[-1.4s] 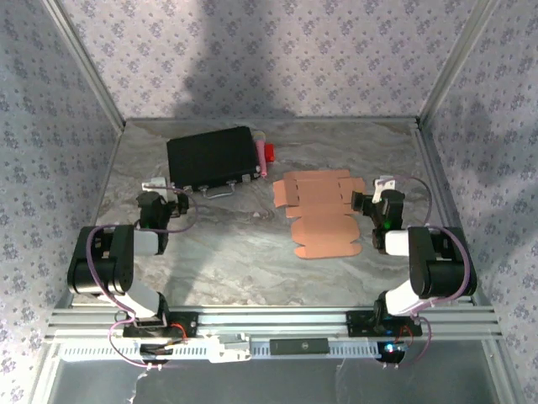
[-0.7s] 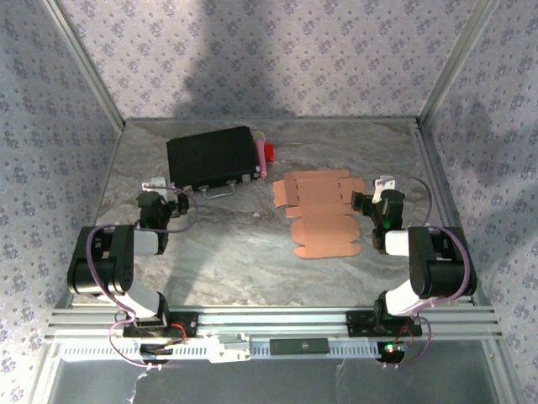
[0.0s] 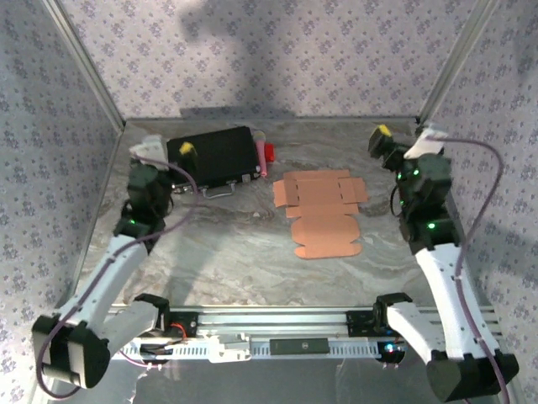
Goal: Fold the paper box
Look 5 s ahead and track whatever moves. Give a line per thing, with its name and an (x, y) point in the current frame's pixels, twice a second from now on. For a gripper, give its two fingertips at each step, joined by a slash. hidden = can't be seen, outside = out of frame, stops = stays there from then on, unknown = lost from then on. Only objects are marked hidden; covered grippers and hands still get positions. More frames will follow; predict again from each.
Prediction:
robot's left gripper: (151, 152)/(185, 147) (247, 205)/(249, 204) (251, 216)/(257, 215) (291, 180)/(299, 179) (291, 204)/(299, 205) (302, 228)/(310, 227) (256, 183)/(263, 180) (260, 199)/(269, 198) (265, 199)/(275, 198) (270, 205)/(279, 204) (281, 217)/(289, 215)
robot's right gripper: (383, 129)/(418, 138) (305, 213)/(314, 216) (303, 235)/(311, 240) (322, 241)/(329, 248) (342, 233)/(349, 242) (344, 208)/(351, 217) (315, 210)/(325, 219) (302, 209)/(310, 221) (294, 213)/(302, 225) (290, 213)/(296, 225) (307, 220)/(315, 231)

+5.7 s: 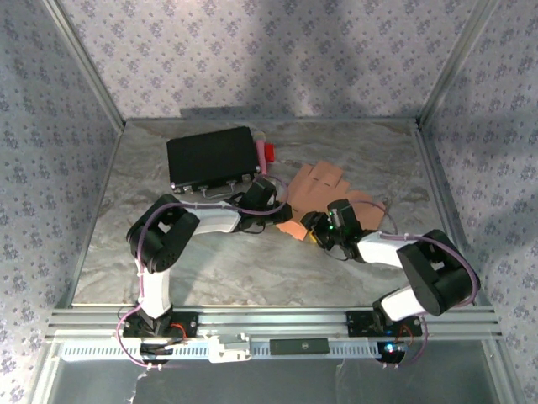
orange cardboard box blank: (331, 205) (331, 205) (328, 206) (324, 208) (319, 210) (308, 209) (297, 208) (287, 206) (278, 200) (287, 204) (278, 213)
robot's left gripper: (282, 216)/(290, 214) (282, 216)/(290, 215) (279, 213)/(288, 211) (264, 195)/(277, 187) (269, 197)/(278, 179) (279, 190)/(281, 174) (270, 182)/(270, 181) (237, 171)/(237, 170) (241, 149)/(241, 148) (257, 162)/(258, 161) (259, 169)/(259, 168)
robot's right gripper: (302, 222)/(309, 232) (302, 224)/(307, 230) (305, 221)/(305, 221) (316, 205)/(316, 206) (313, 204)/(313, 205) (306, 202)/(306, 203) (303, 202)/(306, 208) (310, 188)/(322, 196) (306, 190)/(319, 193) (317, 207)/(327, 209) (299, 205)/(308, 218)

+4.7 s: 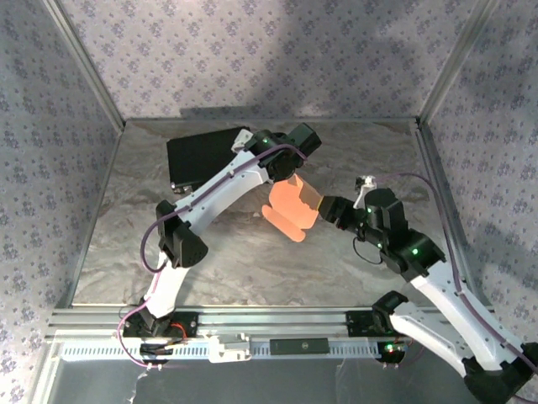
orange cardboard box blank: (290, 205) (270, 218) (260, 218) (254, 214) (254, 213) (256, 213) (258, 215) (262, 217) (266, 221) (273, 227) (280, 222)
robot's left gripper: (263, 159)/(263, 158) (253, 171)/(254, 170) (243, 170)/(244, 170) (243, 171)/(244, 170) (242, 170)/(243, 169) (242, 169)/(242, 169) (232, 174)/(252, 160) (190, 180)/(205, 175) (207, 175)/(222, 170) (221, 193)/(226, 176) (210, 182)/(217, 171)
robot's right gripper: (320, 202)/(332, 206) (297, 200)/(299, 220) (290, 197)/(310, 198) (271, 235)/(293, 217) (274, 216)/(283, 210) (294, 208)/(295, 208) (295, 211)/(296, 211) (305, 212)/(305, 211) (309, 202)/(310, 202) (311, 200)/(311, 200) (313, 191)/(314, 191)

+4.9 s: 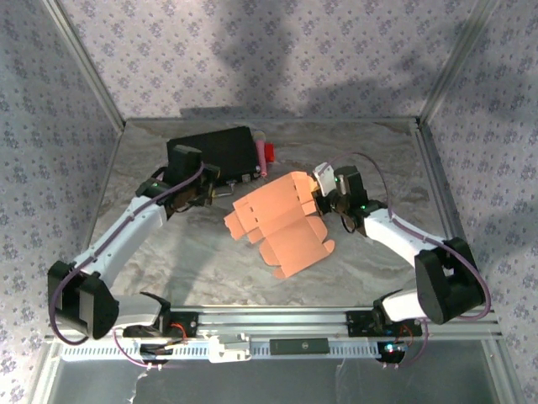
orange cardboard box blank: (281, 223) (277, 217) (274, 213) stops
robot's left gripper: (213, 191)/(217, 175) (207, 215)/(217, 215) (212, 205)/(223, 207) (208, 196)/(222, 198) (211, 196)/(226, 197) (223, 201)/(230, 202) (230, 201)/(230, 201) stops
robot's right gripper: (314, 192)/(314, 192) (314, 192)/(314, 191) (312, 190)/(312, 190) (312, 191)/(312, 191) (311, 191)/(311, 190) (310, 192)/(310, 192) (310, 190)/(323, 185) (308, 180)/(320, 192) (277, 170)/(284, 184) (269, 169)/(273, 178) (268, 171)/(270, 178)

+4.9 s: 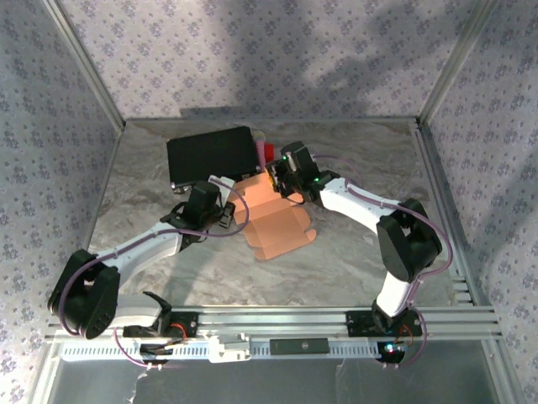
orange cardboard box blank: (271, 213) (271, 213) (271, 213) (275, 218) (275, 217) (273, 213) (273, 212) (273, 212) (273, 211) (279, 204) (282, 199)
robot's left gripper: (229, 204)/(230, 204) (229, 205)/(229, 205) (229, 204)/(229, 204) (226, 203)/(230, 205) (213, 182)/(228, 178) (238, 188)/(251, 178) (247, 191)/(260, 181) (251, 189)/(263, 179) (255, 187)/(266, 178) (221, 175)/(231, 165) (222, 210)/(224, 206)
robot's right gripper: (268, 170)/(270, 178) (270, 177)/(271, 181) (271, 178)/(272, 183) (271, 179)/(271, 179) (276, 180)/(276, 181) (277, 175)/(277, 175) (278, 175)/(278, 176) (277, 175)/(278, 175) (280, 176)/(280, 176) (289, 171)/(289, 171) (300, 166)/(300, 166)

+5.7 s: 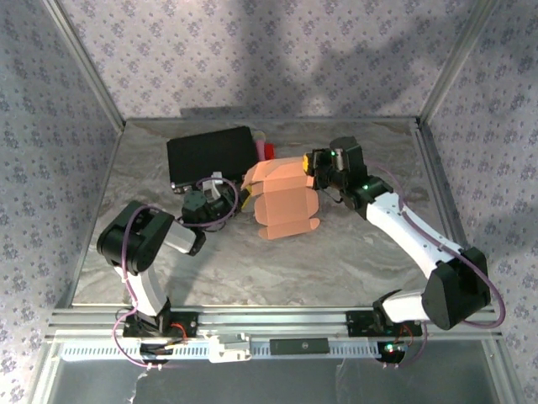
orange cardboard box blank: (282, 194) (282, 190) (280, 194) (279, 199) (288, 206) (296, 214) (303, 220) (303, 215) (299, 209) stops
robot's left gripper: (251, 192)/(252, 188) (259, 192)/(261, 188) (259, 194)/(262, 190) (259, 196)/(261, 194) (254, 205)/(263, 200) (229, 219)/(237, 217) (220, 223)/(227, 221) (234, 224)/(240, 223) (236, 220)/(241, 220) (237, 219)/(244, 219) (249, 223)/(256, 225)
robot's right gripper: (305, 159)/(305, 160) (306, 155)/(306, 155) (303, 159)/(303, 160) (297, 163)/(297, 164) (299, 167)/(298, 168) (301, 182)/(301, 182) (299, 188)/(299, 189) (299, 188)/(299, 188) (288, 183)/(288, 183) stops

